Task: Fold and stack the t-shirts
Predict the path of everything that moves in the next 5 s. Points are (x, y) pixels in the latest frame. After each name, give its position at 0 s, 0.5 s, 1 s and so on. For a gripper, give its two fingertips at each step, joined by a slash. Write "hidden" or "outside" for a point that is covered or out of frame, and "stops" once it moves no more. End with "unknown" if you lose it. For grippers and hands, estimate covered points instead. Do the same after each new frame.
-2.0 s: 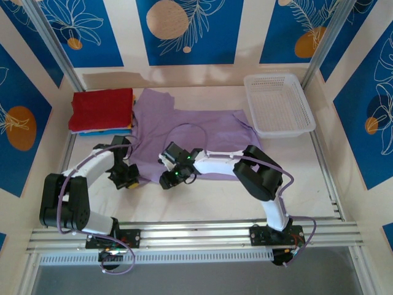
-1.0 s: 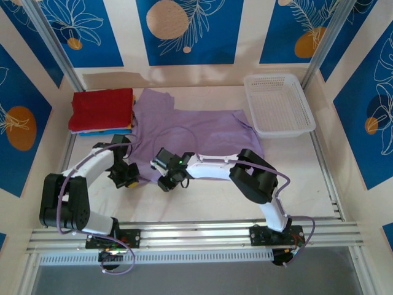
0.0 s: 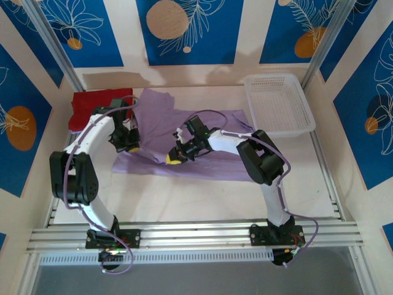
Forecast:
purple t-shirt: (185, 141) (185, 141) (185, 141) (185, 141) (185, 143) (186, 153) (187, 160) (187, 160) (186, 164) stops
robot's left gripper: (136, 150)/(136, 150) (139, 138)/(139, 138) (136, 126)/(141, 123) (126, 138)/(136, 132) (125, 167)/(136, 162) (116, 186)/(129, 181) (122, 169)/(134, 162) (135, 178)/(147, 172) (132, 183)/(143, 176) (132, 144)/(143, 139) (140, 117)/(148, 115)
robot's right gripper: (168, 161)/(168, 161) (171, 147)/(173, 149) (176, 139)/(182, 142) (196, 157)/(204, 159) (199, 172)/(206, 173) (197, 185)/(205, 185) (206, 186)/(216, 188) (206, 182)/(215, 184) (205, 186)/(214, 188) (213, 161)/(222, 163) (222, 148)/(230, 150)

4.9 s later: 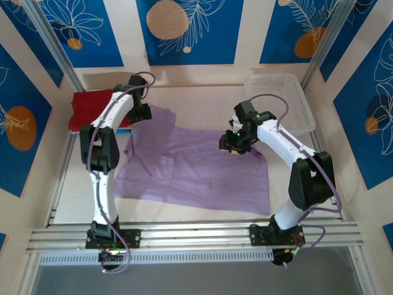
robot's left gripper: (139, 122)/(148, 120) (141, 116)/(149, 116) (146, 118)/(146, 118) (148, 118)/(148, 118) (149, 118)/(149, 118) (149, 118)/(149, 118) (149, 118)/(149, 118) (148, 118)/(149, 118) (147, 117)/(148, 117) (144, 114)/(144, 114) (142, 117)/(142, 117)
robot's right gripper: (222, 149)/(230, 151) (225, 141)/(233, 143) (229, 132)/(236, 133) (232, 135)/(238, 134) (236, 135)/(242, 133) (239, 134)/(244, 133) (240, 138)/(245, 137) (242, 138)/(243, 138) (246, 138)/(247, 138) (252, 150)/(252, 150) (254, 154)/(254, 154)

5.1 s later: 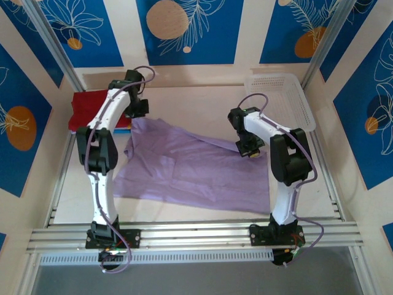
purple t-shirt: (189, 168) (189, 172) (189, 175) stops
robot's left gripper: (141, 116)/(141, 116) (137, 122)/(137, 122) (136, 131)/(136, 131) (137, 142)/(137, 142) (136, 155)/(137, 155) (137, 171)/(137, 171) (131, 180)/(140, 178) (145, 152)/(155, 151) (147, 150)/(157, 150) (146, 156)/(157, 156) (153, 160)/(154, 160)
robot's right gripper: (255, 155)/(255, 155) (259, 159)/(260, 159) (261, 165)/(262, 165) (263, 166)/(263, 166) (260, 172)/(267, 167) (259, 160)/(268, 155) (246, 156)/(256, 152) (238, 155)/(248, 153) (238, 156)/(249, 153) (240, 155)/(251, 152) (243, 155)/(254, 152)

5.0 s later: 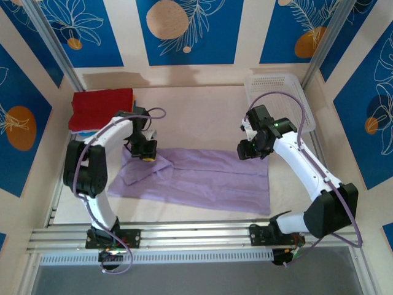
purple t-shirt: (190, 177) (190, 177) (190, 178) (190, 178) (190, 178) (190, 177) (189, 177) (189, 176) (190, 176) (195, 169) (198, 163)
robot's left gripper: (153, 160)/(154, 160) (161, 179)/(168, 178) (164, 182)/(174, 181) (120, 158)/(130, 153) (121, 153)/(127, 149) (124, 145)/(124, 144) (120, 145)/(126, 142) (124, 139)/(134, 135) (144, 162)/(154, 158) (155, 144)/(164, 141) (157, 127)/(167, 125)
robot's right gripper: (243, 155)/(254, 152) (245, 162)/(256, 160) (241, 162)/(252, 161) (223, 170)/(234, 172) (218, 169)/(229, 173) (217, 170)/(228, 174) (218, 170)/(229, 174) (219, 167)/(229, 172) (220, 161)/(230, 166) (230, 159)/(240, 165) (233, 162)/(244, 166)

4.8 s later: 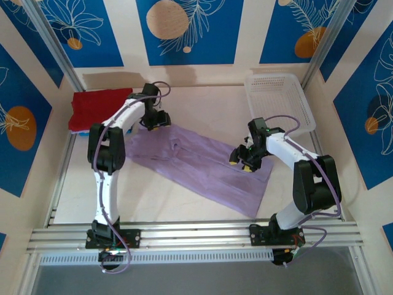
purple t-shirt: (198, 163) (198, 163) (200, 162) (204, 159) (206, 157) (204, 157) (202, 157) (200, 156) stops
robot's left gripper: (159, 128)/(168, 126) (153, 147)/(163, 144) (156, 148)/(167, 145) (170, 125)/(180, 123) (170, 130)/(180, 127) (171, 138)/(182, 134) (178, 123)/(188, 120) (173, 127)/(184, 123) (165, 164)/(177, 162) (149, 186)/(162, 183) (147, 189)/(160, 186)
robot's right gripper: (232, 163)/(243, 168) (231, 159)/(242, 163) (232, 165)/(243, 169) (228, 178)/(238, 184) (227, 176)/(238, 181) (224, 180)/(234, 185) (202, 190)/(213, 194) (202, 182)/(213, 185) (209, 190)/(217, 192) (194, 204)/(200, 205) (189, 205)/(194, 206)

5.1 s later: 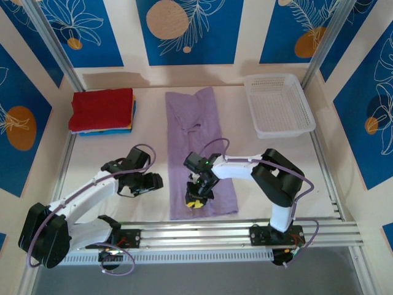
robot's left gripper: (147, 190)/(160, 186) (147, 190)/(159, 186) (146, 191)/(159, 187) (147, 191)/(159, 187) (152, 188)/(164, 185) (198, 204)/(208, 203) (214, 209)/(221, 208) (218, 208)/(218, 208) (207, 207)/(208, 207) (203, 215)/(204, 215) (191, 204)/(198, 202)
robot's right gripper: (189, 205)/(194, 206) (191, 206)/(192, 206) (196, 205)/(197, 205) (200, 206)/(200, 206) (197, 196)/(204, 198) (235, 178)/(241, 183) (240, 178)/(245, 183) (240, 179)/(245, 183) (239, 180)/(244, 185) (235, 184)/(240, 188) (233, 205)/(240, 208)

